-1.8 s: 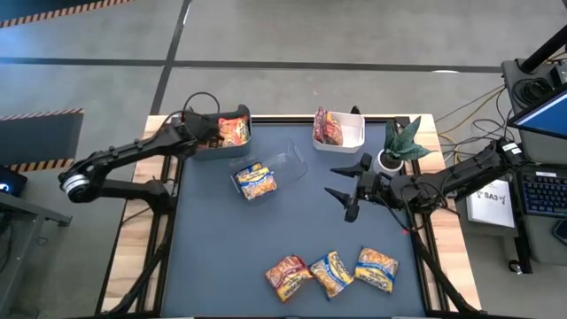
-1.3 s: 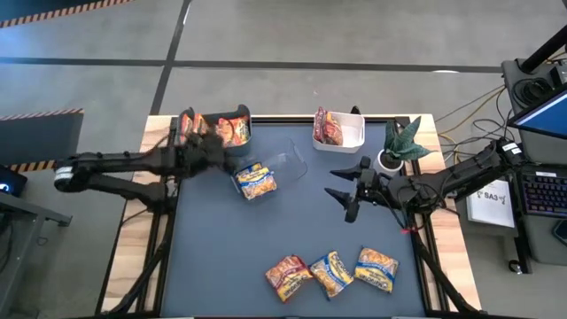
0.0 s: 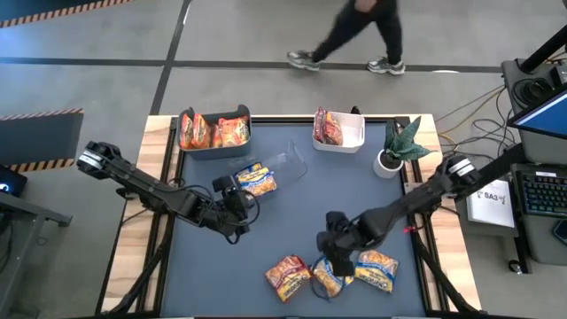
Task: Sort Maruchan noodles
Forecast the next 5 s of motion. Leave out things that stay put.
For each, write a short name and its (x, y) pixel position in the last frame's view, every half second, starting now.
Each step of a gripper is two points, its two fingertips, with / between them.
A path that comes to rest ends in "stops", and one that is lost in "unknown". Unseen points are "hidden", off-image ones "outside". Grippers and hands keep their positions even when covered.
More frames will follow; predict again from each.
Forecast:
blue and yellow noodle packet: (331, 274) (331, 274) (331, 275) (331, 275) (326, 268) (317, 251) (310, 235) (303, 219) stops
robot's left gripper: (251, 193)/(254, 202) (251, 193)/(255, 203) (253, 193)/(257, 202) (253, 193)/(257, 202) (253, 192)/(258, 201) (257, 193)/(262, 202) (269, 200)/(273, 210) (276, 207)/(279, 217) (281, 212)/(284, 222) (299, 221)/(299, 222) (296, 221)/(296, 221)
robot's right gripper: (328, 258)/(326, 241) (323, 271)/(319, 256) (322, 273)/(318, 259) (321, 268)/(319, 262) (319, 261)/(318, 259) (313, 230)/(313, 230) (325, 250)/(325, 250) (306, 215)/(306, 215) (313, 214)/(313, 214) (317, 205)/(317, 205) (315, 204)/(317, 201)

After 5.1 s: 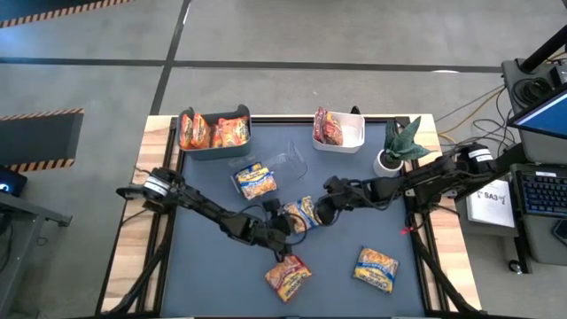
blue and yellow noodle packet: (303, 215) (303, 216) (303, 216) (301, 216) (303, 214) (293, 202) (283, 180) (278, 158) (278, 158) (276, 160) (275, 165)
robot's left gripper: (296, 220)/(296, 220) (291, 220)/(291, 220) (289, 221)/(289, 221) (291, 222)/(291, 222) (278, 210)/(278, 210) (255, 188)/(255, 188) (244, 180)/(244, 180) stops
robot's right gripper: (315, 205)/(318, 201) (306, 216)/(314, 207) (298, 219)/(304, 213) (299, 217)/(302, 214) (301, 215)/(303, 212) (294, 212)/(295, 208) (284, 181)/(287, 175) (284, 154)/(288, 150) (282, 160)/(286, 156) (277, 160)/(281, 156) (274, 162)/(280, 156)

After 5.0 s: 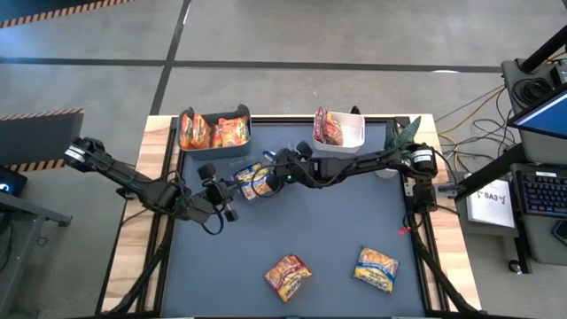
blue and yellow noodle packet: (275, 165) (275, 164) (272, 163) (276, 161) (282, 161) (287, 161) stops
robot's left gripper: (244, 181)/(244, 181) (244, 181)/(244, 181) (244, 181)/(244, 181) (243, 181)/(243, 181) (243, 181)/(243, 181) (243, 181)/(243, 181) (243, 181)/(243, 181) (247, 185)/(247, 185) (252, 197)/(252, 197) (270, 208)/(270, 208) (274, 210)/(274, 210)
robot's right gripper: (274, 162)/(280, 156) (277, 161)/(280, 158) (275, 158)/(275, 158) (278, 158)/(279, 158) (284, 156)/(285, 155) (285, 156)/(292, 151) (286, 161)/(289, 159) (292, 196)/(292, 196) (306, 219)/(306, 219) (322, 231)/(322, 231) (346, 248)/(346, 248)

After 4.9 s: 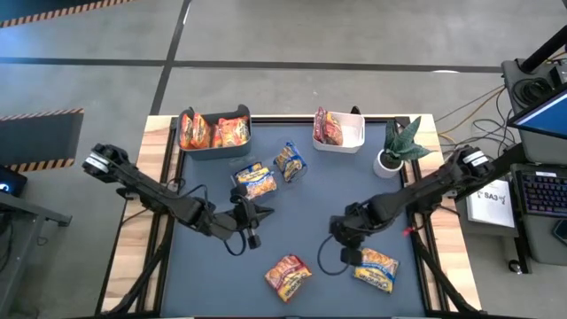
blue and yellow noodle packet: (376, 269) (376, 269) (376, 269) (362, 262) (349, 254) (343, 252) stops
robot's left gripper: (274, 210)/(274, 210) (274, 212)/(274, 212) (274, 213)/(274, 213) (274, 212)/(274, 212) (273, 235)/(273, 235) (269, 272)/(269, 272) (275, 283)/(275, 283) (267, 287)/(267, 287) (276, 289)/(276, 289) (274, 287)/(274, 287) (270, 287)/(270, 287)
robot's right gripper: (343, 246)/(343, 245) (367, 264)/(367, 264) (384, 260)/(384, 260) (335, 233)/(335, 233) (326, 243)/(326, 243) (306, 257)/(308, 253) (301, 272)/(306, 259) (299, 270)/(304, 255) (297, 274)/(302, 258) stops

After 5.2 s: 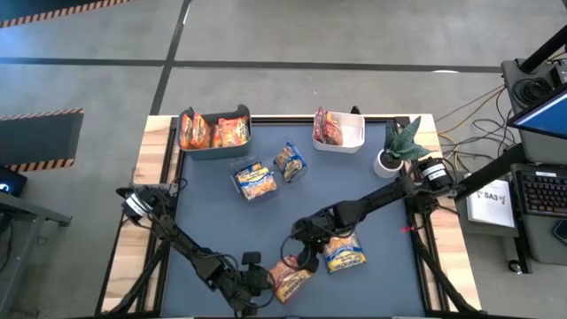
red and yellow noodle packet: (289, 278) (289, 278) (288, 279) (287, 280) (287, 281) (287, 281) (287, 281) (286, 281) (284, 279) (282, 275) (274, 234)
robot's left gripper: (270, 288)/(270, 288) (273, 283)/(273, 283) (270, 282)/(270, 282) (269, 281)/(269, 281) (269, 281)/(269, 281) (269, 282)/(269, 282) (269, 282)/(269, 282) (268, 280)/(268, 280) (265, 272)/(265, 272) (261, 252)/(261, 252) (249, 211)/(249, 211)
robot's right gripper: (298, 270)/(303, 256) (298, 270)/(303, 256) (295, 270)/(300, 257) (292, 271)/(296, 258) (288, 279)/(292, 269) (289, 278)/(292, 270) (289, 277)/(291, 271) (288, 275)/(290, 270) (287, 273)/(289, 269) (286, 269)/(286, 266) (278, 240)/(278, 236)

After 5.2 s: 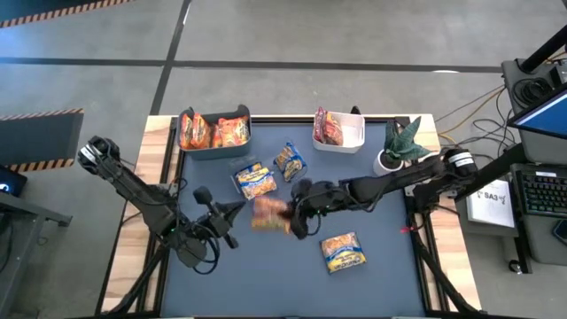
red and yellow noodle packet: (271, 215) (281, 156) (282, 153) (277, 155) (274, 156) (276, 159) (277, 161) stops
robot's left gripper: (245, 201)/(245, 201) (237, 186)/(237, 186) (235, 178)/(235, 178) (235, 178)/(235, 178) (235, 178)/(235, 178) (235, 178)/(235, 178) (235, 178)/(235, 178) (235, 178)/(235, 178) (235, 178)/(235, 178) (235, 179)/(235, 179) (257, 220)/(257, 220)
robot's right gripper: (278, 215)/(279, 211) (288, 156)/(292, 153) (288, 157)/(291, 155) (283, 157)/(287, 154) (276, 159)/(279, 156) (280, 163)/(283, 160) (280, 164)/(283, 162) (280, 166)/(284, 163) (279, 168)/(285, 163) (281, 166)/(285, 161) (281, 192)/(282, 191)

